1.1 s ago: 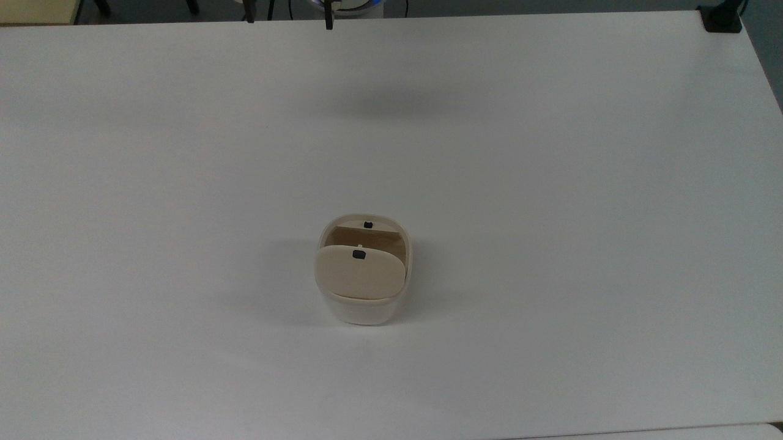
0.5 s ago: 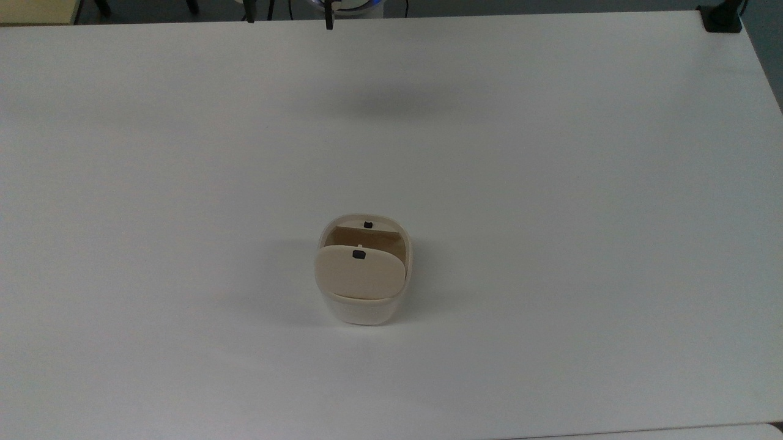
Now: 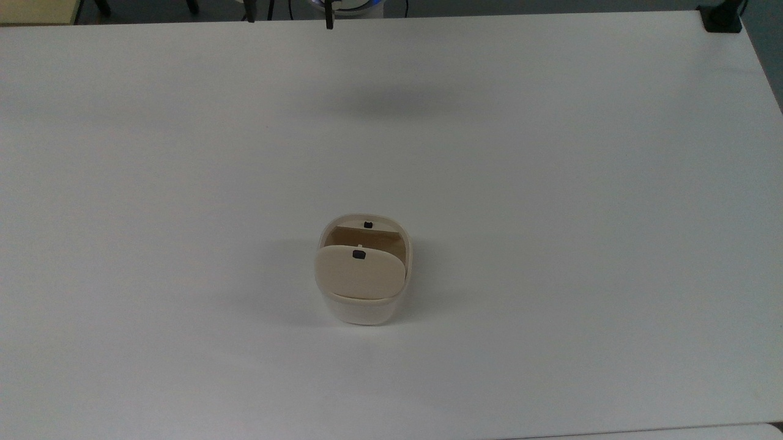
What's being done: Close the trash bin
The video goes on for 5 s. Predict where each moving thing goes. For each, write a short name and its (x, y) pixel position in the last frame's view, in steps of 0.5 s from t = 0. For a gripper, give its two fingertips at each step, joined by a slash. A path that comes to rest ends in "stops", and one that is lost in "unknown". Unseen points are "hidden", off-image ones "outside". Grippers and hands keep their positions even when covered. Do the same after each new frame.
gripper: (256, 20)/(327, 26) (257, 19)/(327, 25) (257, 19)/(327, 25) (257, 19)/(327, 25) (257, 19)/(327, 25) (247, 17)/(317, 24) (245, 17)/(316, 24) (248, 15)/(314, 30) (250, 38)/(305, 64) (245, 81)/(292, 109) (247, 125)/(280, 149)

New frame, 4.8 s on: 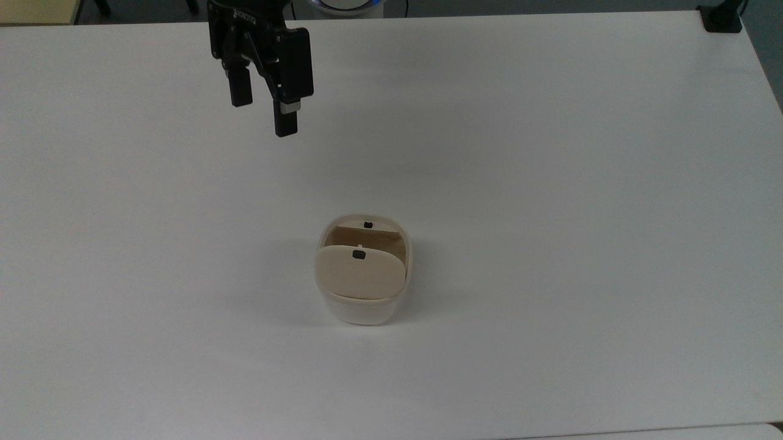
gripper: (244, 105)/(285, 132) (280, 170)/(292, 179) (324, 239)/(324, 239) (350, 271)/(351, 271) (369, 267)/(369, 268) (372, 245)/(372, 245) (370, 241)/(371, 241) (351, 222)/(351, 222) (321, 104)/(322, 104) (296, 22)/(326, 37) (246, 15)/(316, 24)

